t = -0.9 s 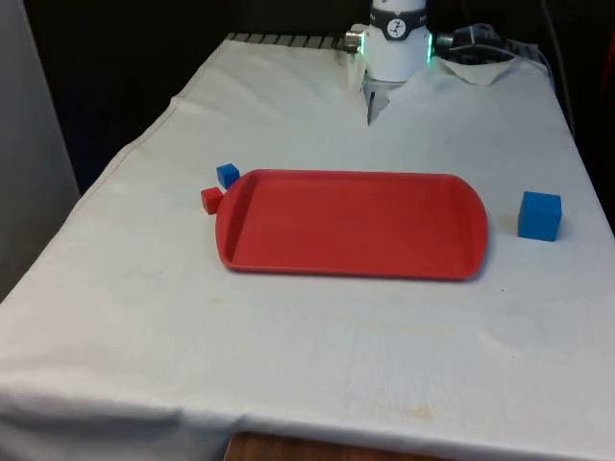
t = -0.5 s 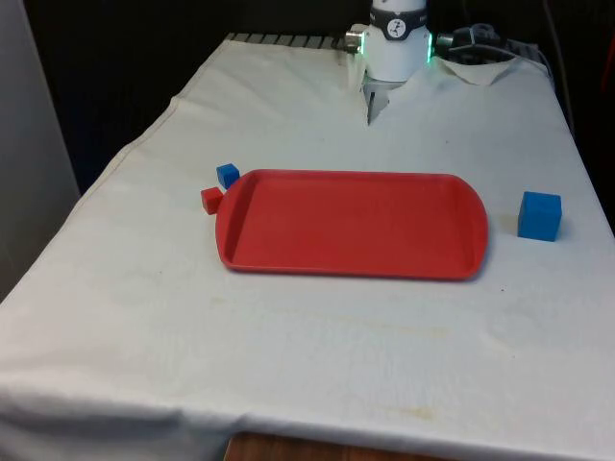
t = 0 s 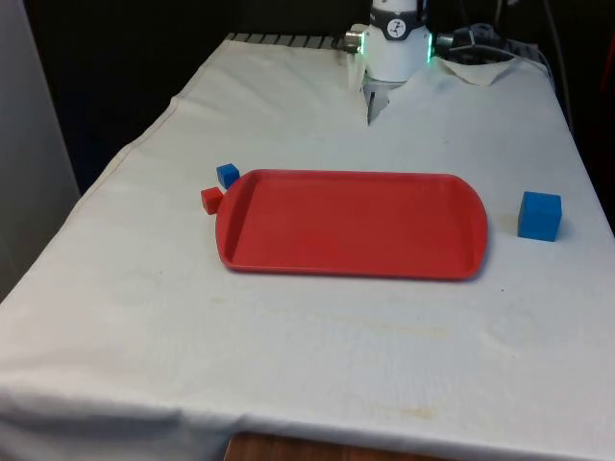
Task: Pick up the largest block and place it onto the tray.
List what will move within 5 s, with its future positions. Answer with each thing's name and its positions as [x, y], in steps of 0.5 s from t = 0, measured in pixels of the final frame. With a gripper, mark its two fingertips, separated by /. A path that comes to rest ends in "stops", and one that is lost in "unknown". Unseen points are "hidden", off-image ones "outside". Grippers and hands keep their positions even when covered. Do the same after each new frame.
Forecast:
large blue block: [540, 216] [540, 216] [540, 216] [540, 216] [540, 216] [540, 216] [541, 216] [541, 216] [535, 201] [516, 177] [483, 165]
black two-finger gripper: [419, 20]/[497, 28] [453, 56]/[532, 63] [485, 96]/[561, 103] [501, 132]/[574, 139] [511, 167]/[582, 174] [509, 194]/[578, 202] [511, 218]/[570, 225] [517, 224]/[562, 229] [511, 208]/[555, 213] [491, 184]/[537, 189] [458, 171]/[504, 177]

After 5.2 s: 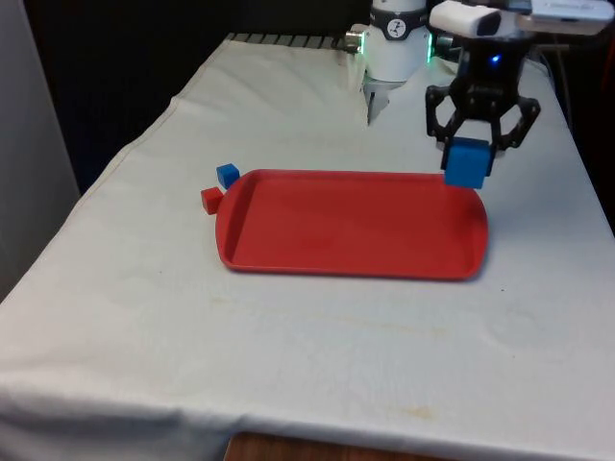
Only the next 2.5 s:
large blue block: [468, 162] [435, 177] [401, 192] [368, 206] stops
black two-finger gripper: [443, 169]/[488, 175] [411, 181]/[455, 187] [379, 193]/[422, 199] [347, 206]/[389, 211] [338, 192]/[394, 199] [332, 181]/[398, 189]

